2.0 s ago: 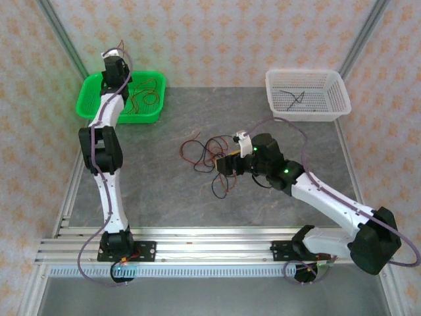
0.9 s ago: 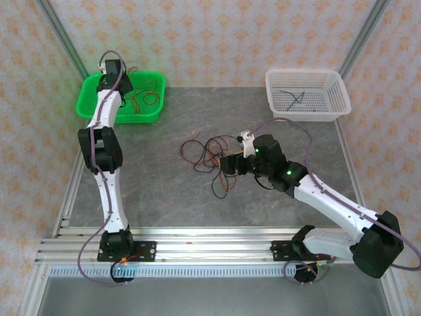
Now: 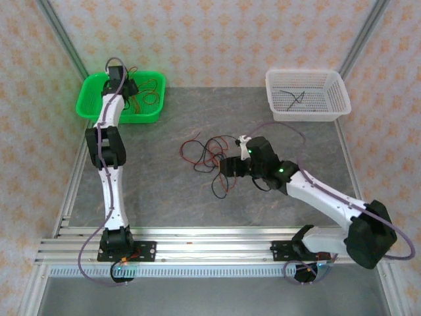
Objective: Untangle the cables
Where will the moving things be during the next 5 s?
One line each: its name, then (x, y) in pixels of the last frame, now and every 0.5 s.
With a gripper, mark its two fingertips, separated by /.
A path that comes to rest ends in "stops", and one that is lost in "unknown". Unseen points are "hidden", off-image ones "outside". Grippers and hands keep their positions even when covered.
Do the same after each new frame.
red cable: (132, 91) (120, 101) (113, 107) stops
red cable: (203, 158) (203, 158) (203, 158) (203, 158) (203, 158) (203, 158) (204, 158) (205, 158) (207, 158) (212, 158) (216, 160)
red cable: (220, 161) (220, 161) (220, 161) (220, 161) (220, 161) (220, 161) (220, 161) (220, 161) (222, 161) (227, 160) (232, 161)
black cable: (218, 147) (218, 147) (218, 147) (218, 147) (218, 147) (218, 147) (218, 145) (217, 138) (220, 129) (228, 114) (236, 99)
black cable: (216, 161) (216, 161) (216, 161) (216, 161) (216, 161) (216, 161) (216, 160) (217, 159) (218, 158) (222, 157) (224, 157)
robot's left gripper: (118, 91)/(130, 86) (98, 107)/(109, 99) (91, 105)/(102, 96) (110, 92)/(124, 85) (94, 65)/(112, 54) (131, 121)/(149, 114) (138, 136)/(155, 130) (145, 144)/(162, 138) (172, 148)/(189, 146) (196, 140)/(213, 142) (201, 138)/(217, 137)
robot's right gripper: (221, 164)/(235, 162) (216, 163)/(230, 160) (215, 163)/(229, 160) (216, 163)/(230, 160) (231, 150)/(245, 153) (231, 150)/(244, 150) (239, 146)/(248, 144) (243, 144)/(244, 143) (243, 111)/(243, 111) (247, 104)/(247, 104) (257, 83)/(258, 83)

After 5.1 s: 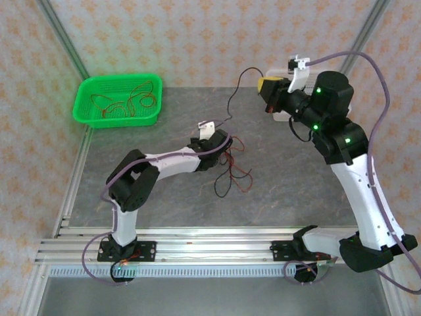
black cable: (237, 96) (249, 88) (271, 82) (293, 76) (310, 75) (310, 92) stops
robot's left gripper: (197, 139)/(212, 138) (185, 148)/(200, 147) (181, 137)/(199, 134) (168, 135)/(193, 132) (157, 132)/(182, 128) (154, 134)/(180, 130) (152, 137)/(177, 133) (152, 140)/(177, 136) (164, 146)/(185, 143) (170, 159)/(187, 156) (180, 159)/(195, 158)
robot's right gripper: (260, 80)/(261, 80) (276, 59)/(276, 59) (299, 47)/(299, 47) (316, 49)/(316, 49) (326, 60)/(326, 60) (309, 90)/(309, 90) (305, 102)/(305, 102) (303, 93)/(310, 97) (304, 95)/(312, 99) (281, 122)/(290, 125) (274, 138)/(283, 140)

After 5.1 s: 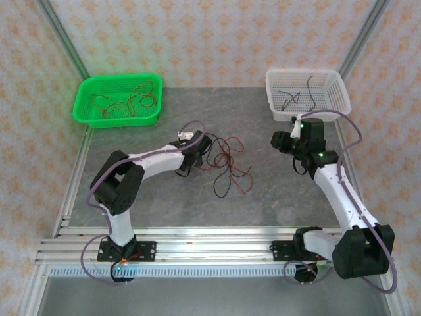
red cable: (217, 161) (217, 161) (217, 161) (216, 154) (215, 144) (214, 135) (217, 127) (215, 113) (190, 93) (140, 73) (115, 70)
red cable: (233, 161) (233, 161) (233, 161) (231, 161) (228, 161) (225, 161) (224, 160) (224, 159) (227, 158) stops
black cable: (218, 164) (218, 164) (218, 164) (214, 162) (208, 160) (203, 157) (211, 161) (213, 163) (214, 163) stops
robot's left gripper: (180, 158)/(194, 157) (182, 157)/(193, 156) (188, 157)/(192, 157) (188, 156)/(188, 156) (190, 137)/(190, 137) (198, 112)/(198, 112) (208, 104)/(208, 104) (205, 91)/(205, 91) (170, 61)/(170, 61) (103, 41)/(103, 41) (86, 28)/(86, 28)
robot's right gripper: (274, 137)/(283, 140) (274, 141)/(283, 143) (274, 142)/(283, 144) (275, 142)/(284, 144) (274, 142)/(282, 144) (259, 143)/(267, 145) (223, 154)/(229, 156) (212, 163)/(219, 165) (215, 165)/(221, 167) (217, 166)/(224, 168) (221, 164)/(228, 166)

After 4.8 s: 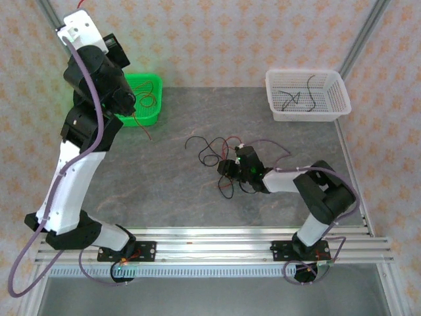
red cable: (113, 72) (118, 66) (120, 62) (122, 71) (125, 93) (127, 102) (128, 103) stops
robot's left gripper: (84, 34)/(84, 34) (96, 26)/(96, 26) (100, 26)/(100, 26) (106, 43)/(106, 43) (114, 80)/(114, 80) (119, 105)/(119, 105) (114, 96)/(122, 95) (111, 87)/(123, 83) (114, 63)/(132, 56) (141, 123)/(159, 118) (137, 144)/(153, 138)
robot's right gripper: (219, 167)/(226, 169) (225, 157)/(232, 158) (233, 158)/(241, 159) (233, 161)/(242, 162) (232, 164)/(240, 165) (231, 162)/(239, 163) (230, 162)/(238, 163) (233, 160)/(242, 161) (226, 158)/(236, 158) (203, 149)/(212, 146) (205, 136)/(211, 132)

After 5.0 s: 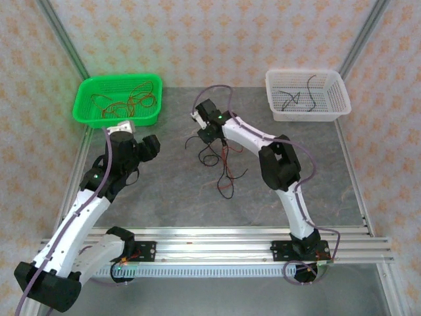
black cable: (218, 157) (218, 157) (217, 156) (216, 154) (208, 126) (207, 115) (217, 107) (222, 111) (224, 117) stops
robot's left gripper: (137, 144)/(153, 139) (135, 145)/(151, 139) (134, 147)/(151, 141) (134, 147)/(150, 140) (138, 147)/(154, 141) (146, 149)/(162, 144) (158, 150)/(174, 146) (202, 139)/(214, 143) (212, 123)/(226, 126) (215, 110)/(231, 110) (211, 103)/(228, 100)
robot's right gripper: (205, 136)/(211, 132) (223, 140)/(228, 134) (221, 140)/(225, 137) (222, 137)/(222, 137) (221, 101)/(221, 101) (224, 97)/(224, 97) (240, 85)/(240, 85) (244, 93)/(244, 93) (245, 98)/(245, 98) (243, 100)/(243, 100) (242, 102)/(242, 102)

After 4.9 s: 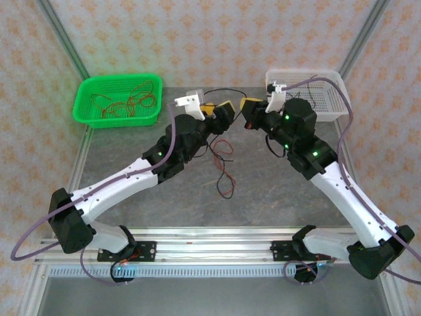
black cable: (223, 118) (224, 118) (224, 120) (222, 123) (220, 126) (239, 117) (266, 96) (298, 78) (304, 82) (302, 90) (303, 95)
robot's left gripper: (212, 104)/(229, 102) (206, 95)/(215, 92) (212, 107)/(212, 107) (211, 136)/(211, 136) (183, 123)/(183, 123) (161, 116)/(172, 116) (155, 119)/(171, 118) (156, 129)/(171, 128) (159, 134)/(174, 133) (164, 137)/(179, 136) (168, 137)/(183, 135)
robot's right gripper: (243, 100)/(243, 100) (241, 107)/(241, 107) (251, 94)/(251, 94) (258, 83)/(259, 83) (256, 106)/(256, 106) (260, 109)/(260, 109) (288, 75)/(288, 75) (322, 64)/(323, 64) (328, 67)/(328, 67) (320, 83)/(320, 83) (318, 88)/(325, 92)

